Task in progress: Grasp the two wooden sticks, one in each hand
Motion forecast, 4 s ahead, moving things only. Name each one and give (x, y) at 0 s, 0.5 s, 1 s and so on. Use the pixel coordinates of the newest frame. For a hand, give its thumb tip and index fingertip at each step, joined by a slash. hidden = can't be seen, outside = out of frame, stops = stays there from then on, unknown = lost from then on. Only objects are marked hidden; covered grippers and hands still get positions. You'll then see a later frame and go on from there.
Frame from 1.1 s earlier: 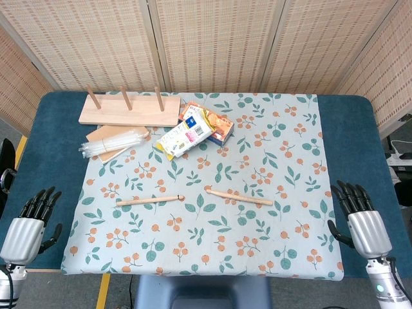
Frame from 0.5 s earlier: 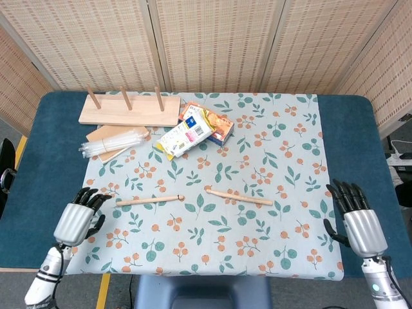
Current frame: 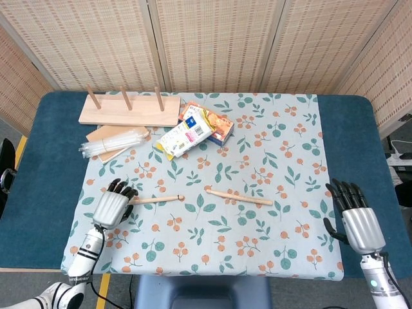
wooden drumstick: (150, 200) (150, 200) (150, 201) (151, 196) (138, 194) (135, 194) (135, 195) (133, 194) (131, 191)
left robot hand: (131, 206)/(136, 192) (133, 206)/(138, 193) (133, 205)/(138, 194) (134, 203)/(138, 192) (121, 201)/(123, 191) (118, 201)/(120, 190) (119, 201)/(121, 191) (117, 202)/(119, 191) (115, 200)/(117, 189)
right robot hand: (325, 218)/(326, 184) (326, 220)/(326, 185) (325, 221)/(325, 187) (308, 223)/(305, 189) (267, 217)/(258, 197) (258, 209)/(251, 193) (255, 207)/(250, 194) stops

